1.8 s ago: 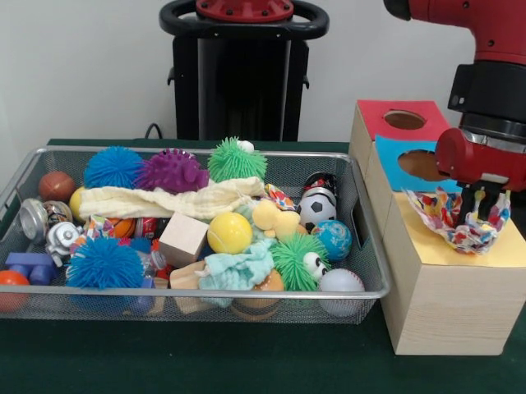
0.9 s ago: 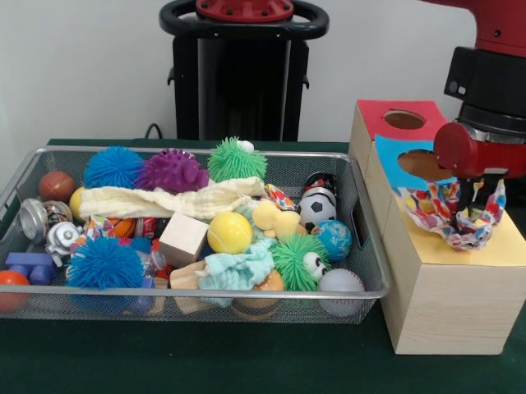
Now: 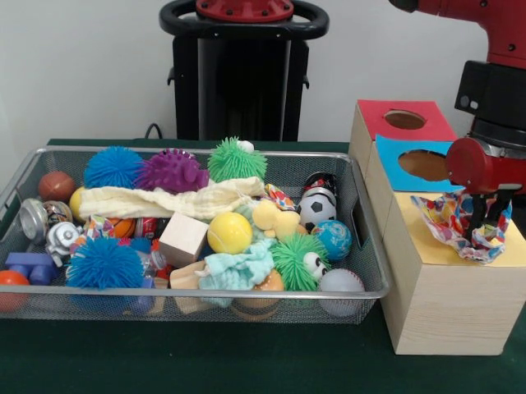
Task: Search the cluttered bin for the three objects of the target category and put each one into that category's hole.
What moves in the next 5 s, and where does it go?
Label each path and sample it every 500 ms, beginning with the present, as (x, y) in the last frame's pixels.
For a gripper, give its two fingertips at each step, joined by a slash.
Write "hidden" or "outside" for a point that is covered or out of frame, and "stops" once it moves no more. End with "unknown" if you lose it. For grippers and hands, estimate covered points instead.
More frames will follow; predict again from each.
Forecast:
crumpled multicoloured paper: (465, 224) (465, 224) (465, 224) (461, 223) (456, 222) (456, 222) (456, 222) (456, 221) (453, 217) (452, 212) (457, 215)
gripper: (477, 249)/(477, 249) (476, 248)/(476, 248) (475, 248)/(475, 248) (472, 247)/(472, 247) (465, 245)/(465, 245) (465, 246)/(465, 246) (465, 245)/(465, 245) (465, 245)/(465, 245) (460, 242)/(460, 242) (450, 235)/(450, 235) (452, 240)/(452, 240)

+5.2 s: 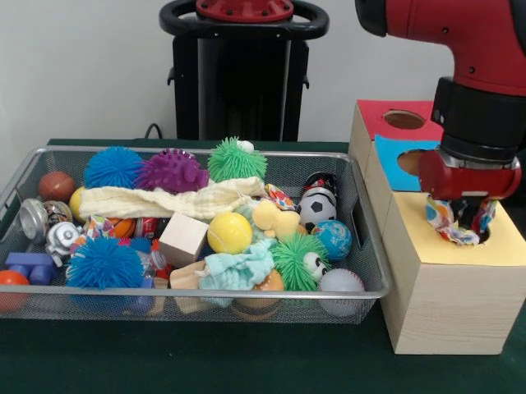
crumpled multicoloured paper: (460, 218) (463, 223) (464, 228) (467, 231) (466, 232) (463, 232) stops
gripper: (449, 249)/(449, 249) (454, 253)/(454, 253) (456, 259)/(456, 259) (465, 276)/(465, 276) (460, 276)/(460, 276) (451, 278)/(451, 278) (450, 277)/(450, 277) (450, 277)/(450, 277) (450, 277)/(450, 277) (446, 276)/(441, 276) (446, 276)/(441, 276)

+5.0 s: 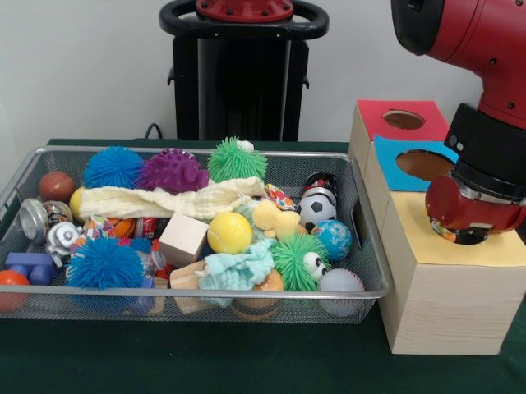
gripper: (446, 276)/(441, 276) (445, 274)/(439, 274) (439, 264)/(429, 265) (448, 257)/(435, 258) (458, 251)/(443, 253) (459, 251)/(443, 253) (456, 255)/(456, 255) (470, 248)/(470, 248) (481, 237)/(481, 237) (494, 231)/(494, 231) (474, 216)/(474, 216)

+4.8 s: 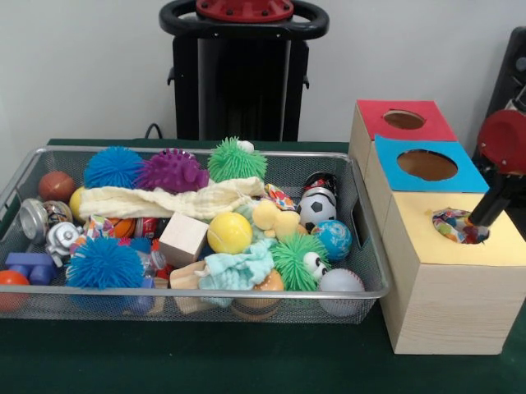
gripper: (481, 224)/(481, 224) (472, 205)/(472, 205) (449, 191)/(449, 191) (426, 196)/(426, 196) (446, 221)/(446, 221) (459, 224)/(459, 224) (442, 236)/(442, 236) (431, 249)/(431, 249) (439, 243)/(439, 243) (443, 230)/(443, 230) (443, 227)/(443, 227)

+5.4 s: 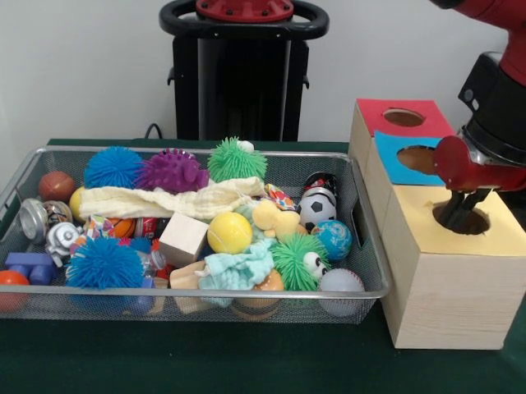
gripper: (444, 230)/(444, 230) (453, 246)/(453, 246) (466, 240)/(466, 240) (446, 207)/(446, 207) (445, 151)/(445, 151) (408, 137)/(408, 137) (336, 122)/(336, 122) (253, 127)/(253, 127) (230, 155)/(230, 155) (242, 169)/(242, 169) (251, 174)/(251, 174)

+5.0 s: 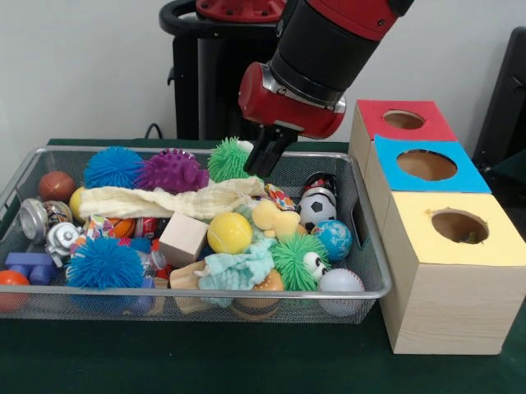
gripper: (248, 172)/(248, 172) (263, 179)/(263, 179) (268, 176)/(268, 176) (270, 173)/(266, 173) (283, 174)/(254, 170) (300, 177)/(271, 174) (302, 183)/(274, 180) (299, 200)/(270, 197) (275, 222)/(248, 220) (272, 224)/(246, 222) (275, 216)/(248, 213)

